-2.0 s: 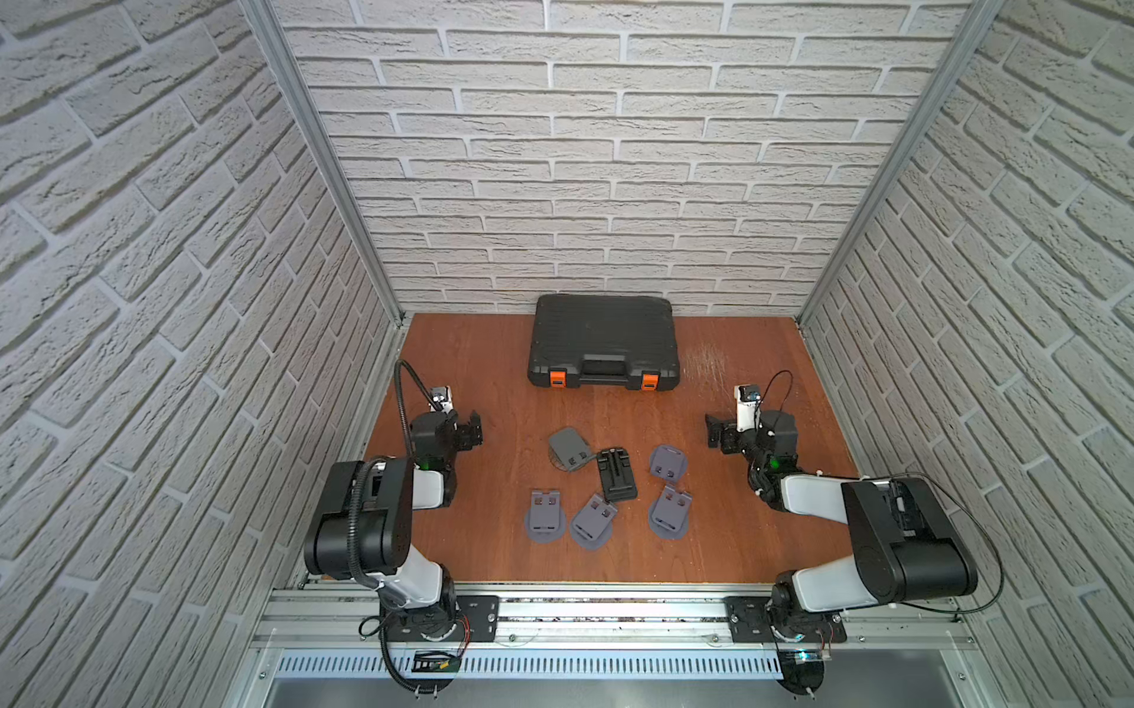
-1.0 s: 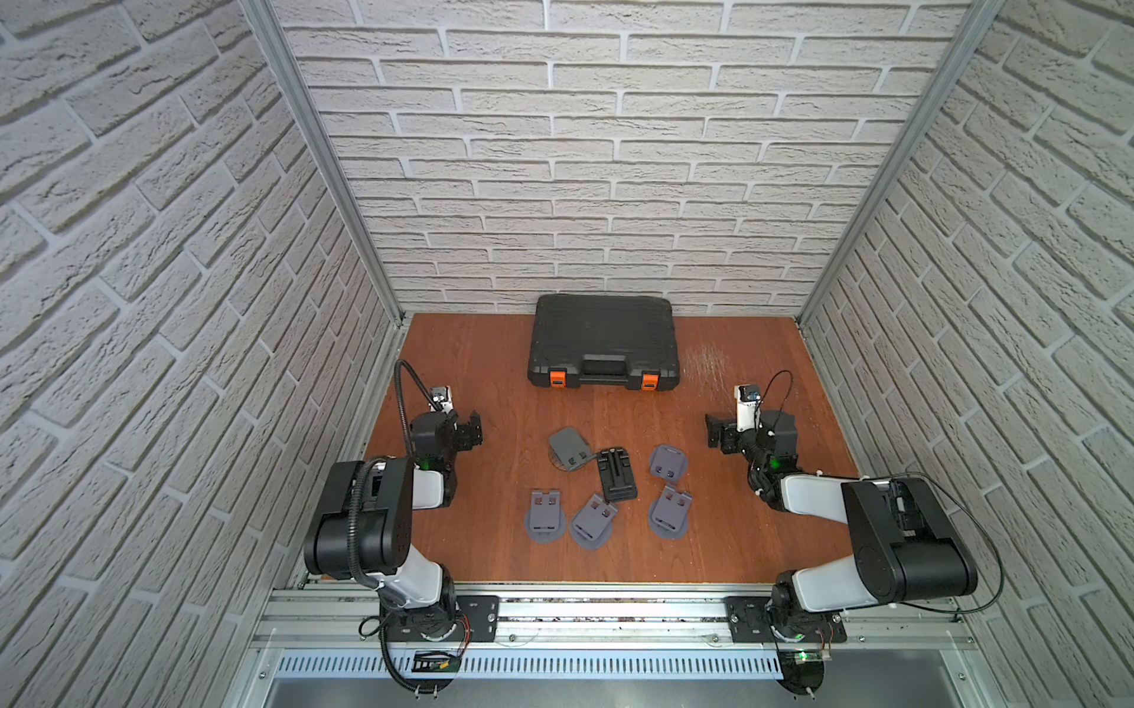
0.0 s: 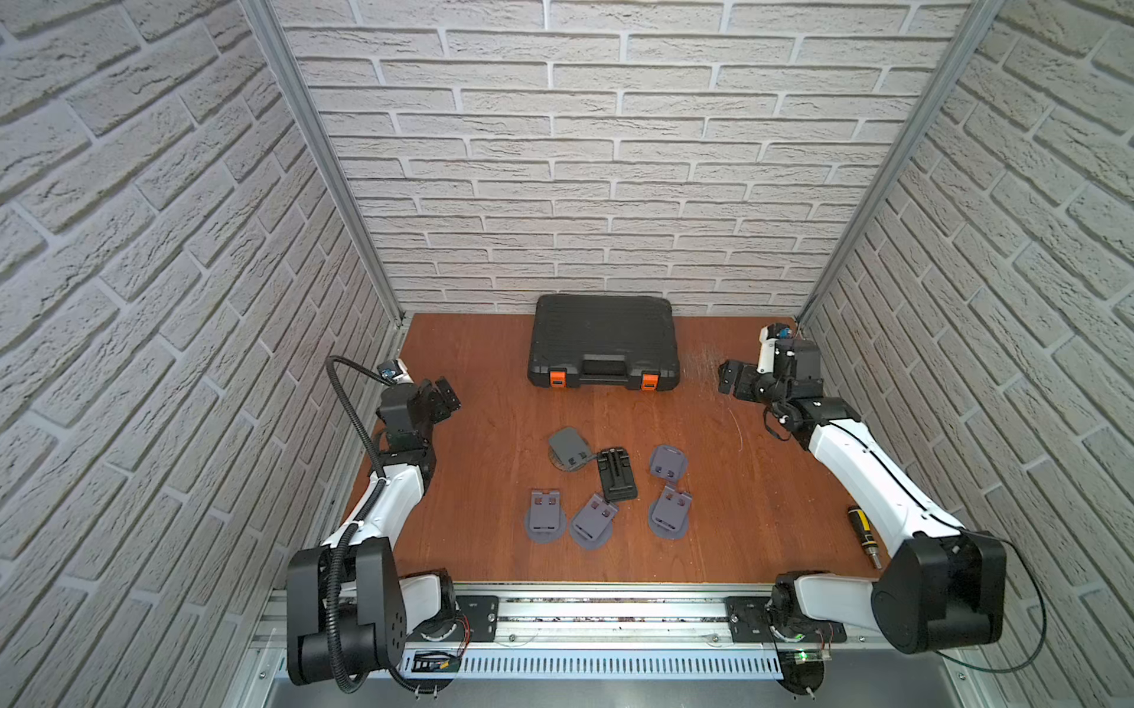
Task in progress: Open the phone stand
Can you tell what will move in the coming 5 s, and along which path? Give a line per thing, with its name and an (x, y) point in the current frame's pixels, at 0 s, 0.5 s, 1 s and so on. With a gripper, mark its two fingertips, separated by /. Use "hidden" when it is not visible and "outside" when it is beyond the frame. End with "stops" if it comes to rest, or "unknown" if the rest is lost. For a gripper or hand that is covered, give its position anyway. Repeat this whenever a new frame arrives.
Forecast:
purple-grey phone stand: (668, 462) (668, 462) (668, 462) (668, 462) (668, 462) (668, 462) (668, 461) (665, 453) (663, 433) (658, 420) (659, 415)
left gripper: (445, 381)/(457, 405) (489, 384)/(498, 412) (528, 395)/(533, 425) (536, 397)/(539, 429) (537, 398)/(540, 430) (537, 400)/(540, 432) (540, 400)/(544, 432) (561, 406)/(565, 435) (603, 410)/(596, 429) (630, 417)/(618, 433) (639, 419)/(623, 435)
right gripper: (723, 363)/(719, 389) (695, 400)/(689, 428) (659, 432)/(666, 457) (648, 450)/(702, 463) (647, 452)/(694, 462) (648, 454)/(692, 463) (648, 454)/(691, 463) (647, 446)/(688, 453) (648, 425)/(687, 433) (646, 409)/(684, 420) (649, 403)/(683, 415)

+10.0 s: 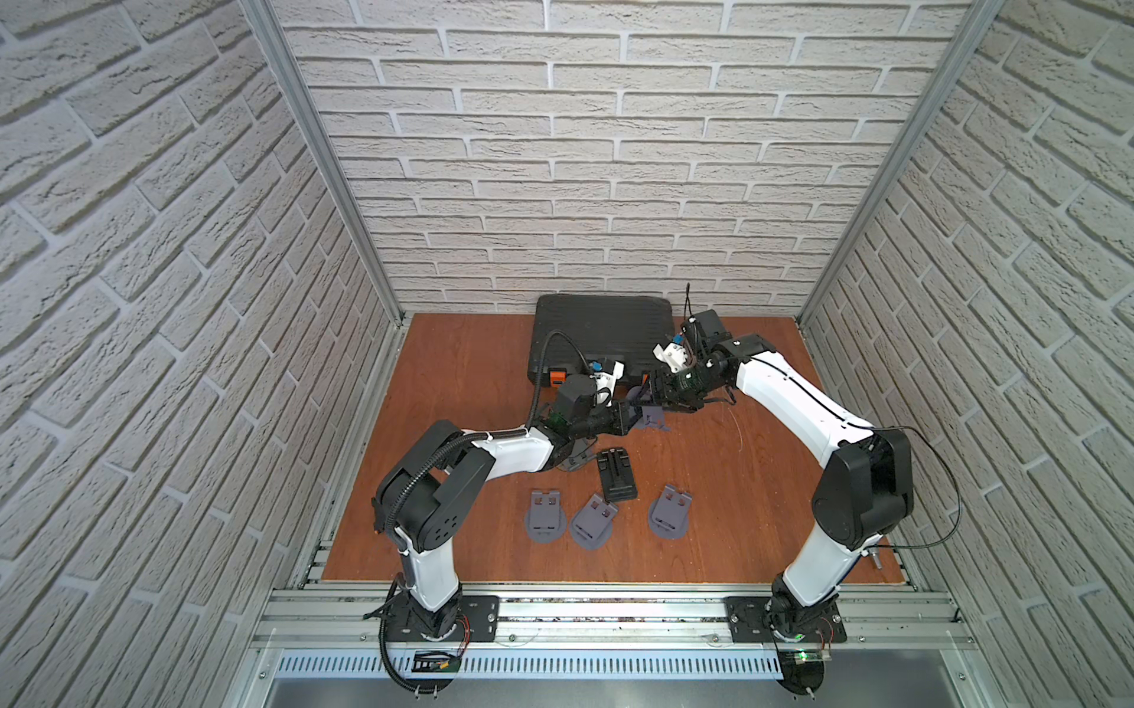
right gripper: (645, 391)/(668, 409) (641, 388)/(664, 407) (638, 384)/(657, 400) (638, 381)/(657, 395) (636, 382)/(656, 396) (636, 382)/(656, 396) (635, 382)/(656, 396) (635, 382)/(655, 397) stops

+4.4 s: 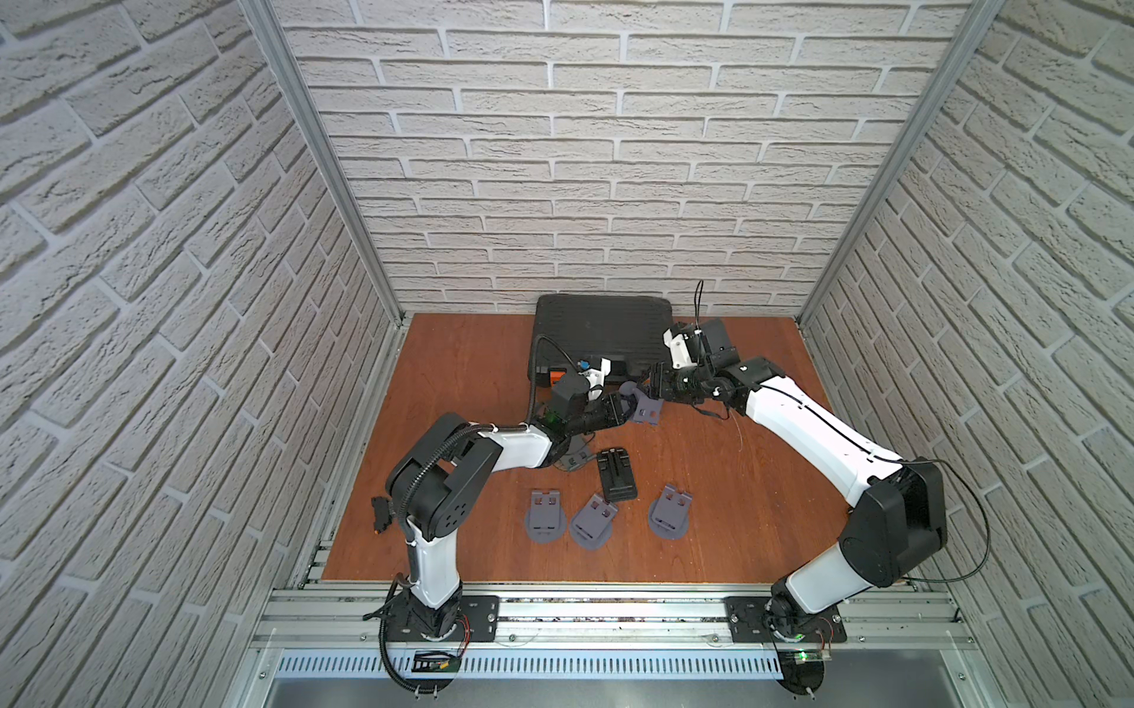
purple-grey phone stand: (641, 404) (637, 402) (633, 401) (630, 401) (629, 401) (628, 398) (628, 395) (627, 392) stops

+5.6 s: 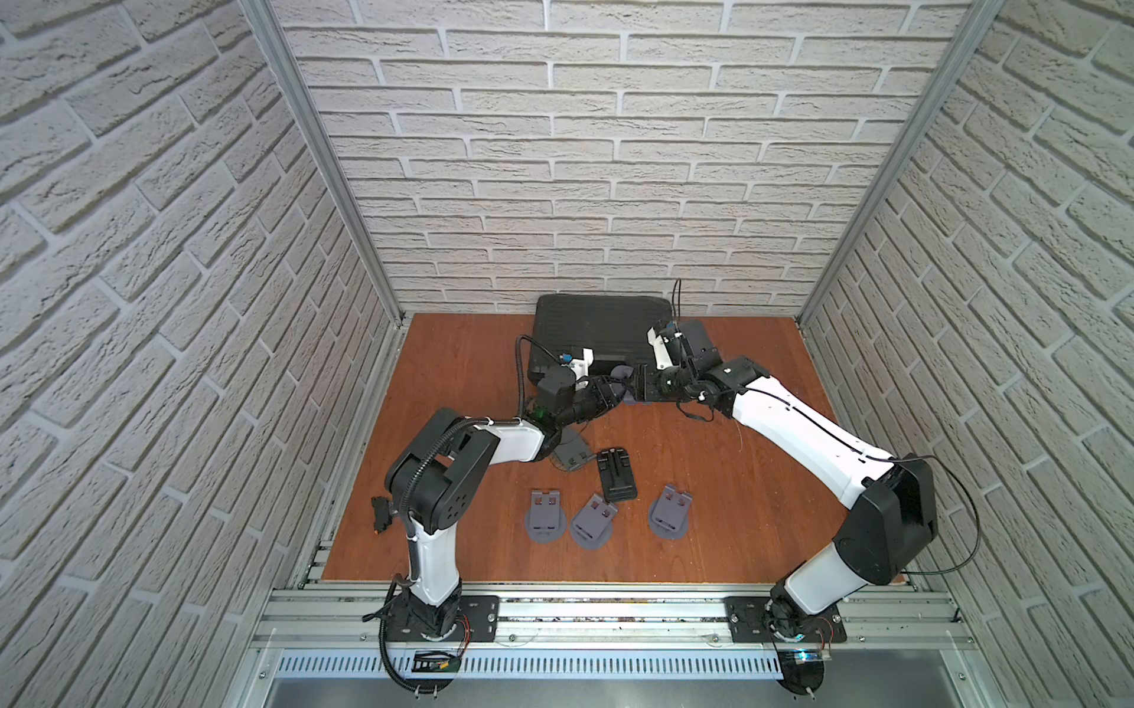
purple-grey phone stand: (624, 384) (629, 389) (647, 400) (656, 409) stops
left gripper: (620, 388)/(618, 400) (620, 391)/(617, 407) (615, 396)/(606, 416) (590, 395)/(588, 421) (576, 398)/(574, 427) (574, 398)/(574, 428) (574, 400)/(574, 430) (574, 400)/(574, 430) (574, 402)/(574, 431) (574, 404)/(574, 432) (563, 404)/(565, 434)
right gripper: (633, 372)/(634, 398) (636, 375)/(638, 402) (645, 386)/(650, 411) (652, 398)/(661, 419) (649, 409)/(666, 425) (645, 412)/(673, 423) (643, 414)/(676, 423) (642, 414)/(678, 422) (641, 416)/(683, 421) (640, 418)/(689, 421) (637, 436)/(688, 436)

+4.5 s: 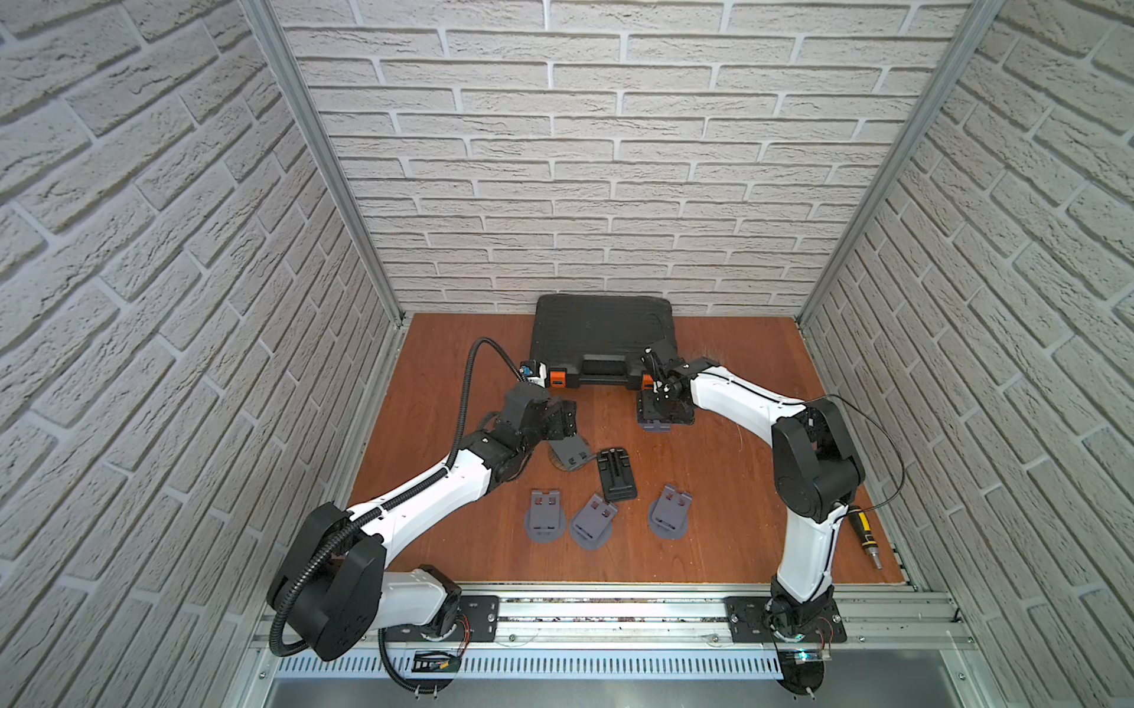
black folding phone stand: (617, 473) (617, 473) (617, 473) (617, 473) (617, 473) (617, 471) (620, 460) (617, 435) (625, 412) (638, 398) (640, 384)
left gripper: (574, 404)/(574, 432) (563, 404)/(565, 434) (553, 405)/(556, 435) (547, 412)/(550, 443) (544, 414)/(547, 446) (545, 416)/(548, 447) (559, 419)/(561, 449) (584, 408)/(578, 435) (602, 395)/(590, 422) (617, 388)/(599, 411) (626, 382)/(604, 405)
right gripper: (640, 418)/(689, 421) (637, 436)/(688, 436) (634, 455)/(687, 451) (600, 472)/(646, 473) (599, 469)/(639, 469) (601, 467)/(635, 466) (606, 454)/(637, 455) (616, 421)/(635, 436) (627, 400)/(639, 415) (640, 391)/(647, 400) (641, 381)/(649, 388)

